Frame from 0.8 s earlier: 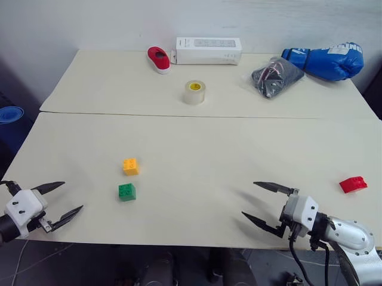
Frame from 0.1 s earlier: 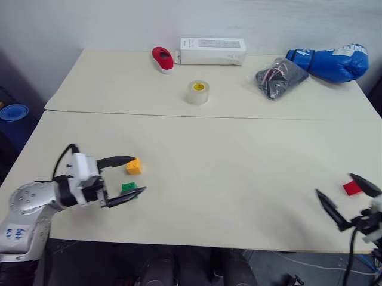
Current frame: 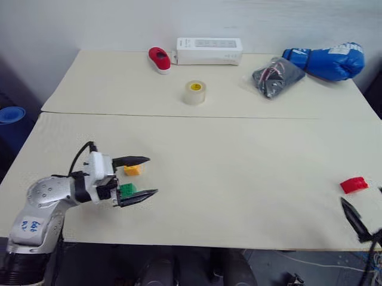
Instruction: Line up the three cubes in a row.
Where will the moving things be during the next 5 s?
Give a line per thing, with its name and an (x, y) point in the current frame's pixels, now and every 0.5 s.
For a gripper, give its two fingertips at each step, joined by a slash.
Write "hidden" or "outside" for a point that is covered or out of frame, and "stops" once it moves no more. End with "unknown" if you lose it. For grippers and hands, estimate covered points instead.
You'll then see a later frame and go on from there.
red toy brick: (353, 184) (353, 184) (355, 184) (275, 187) (256, 183) (248, 182) stops
green toy brick: (127, 192) hidden hidden hidden (127, 192) (127, 192) (127, 192) (128, 193) (146, 191) (187, 181) (207, 179)
left gripper: (150, 159)/(158, 189) (177, 165)/(182, 197) (178, 171)/(183, 204) (173, 172)/(179, 203) (169, 172)/(174, 204) (128, 169)/(135, 197) (92, 174)/(102, 199) (117, 185)/(124, 207) (146, 184)/(152, 201) (189, 175)/(192, 190) (210, 171)/(210, 190)
right gripper: (378, 188)/(341, 197) (381, 186)/(358, 191) (357, 178)/(341, 183) (270, 178)/(266, 193) (249, 175)/(249, 191) (253, 165)/(252, 190) (263, 163)/(259, 195) (259, 164)/(255, 197) (270, 165)/(263, 197) (282, 172)/(270, 202) (283, 175)/(269, 205)

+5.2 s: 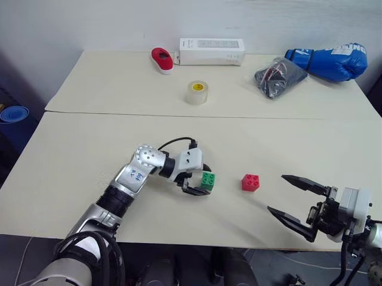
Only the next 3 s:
yellow toy brick: hidden (138, 161) (138, 161) (138, 161) (147, 172) (170, 174) (167, 175)
left gripper: (211, 171)/(211, 193) (167, 144)/(171, 175) (66, 170)/(86, 184) (133, 150)/(140, 172) (149, 166)/(150, 178) (173, 167)/(173, 181) (167, 169)/(167, 187)
right gripper: (281, 176)/(267, 206) (273, 173)/(260, 204) (254, 173)/(244, 209) (259, 172)/(247, 203) (273, 182)/(258, 213) (275, 185)/(259, 214) (270, 174)/(254, 203)

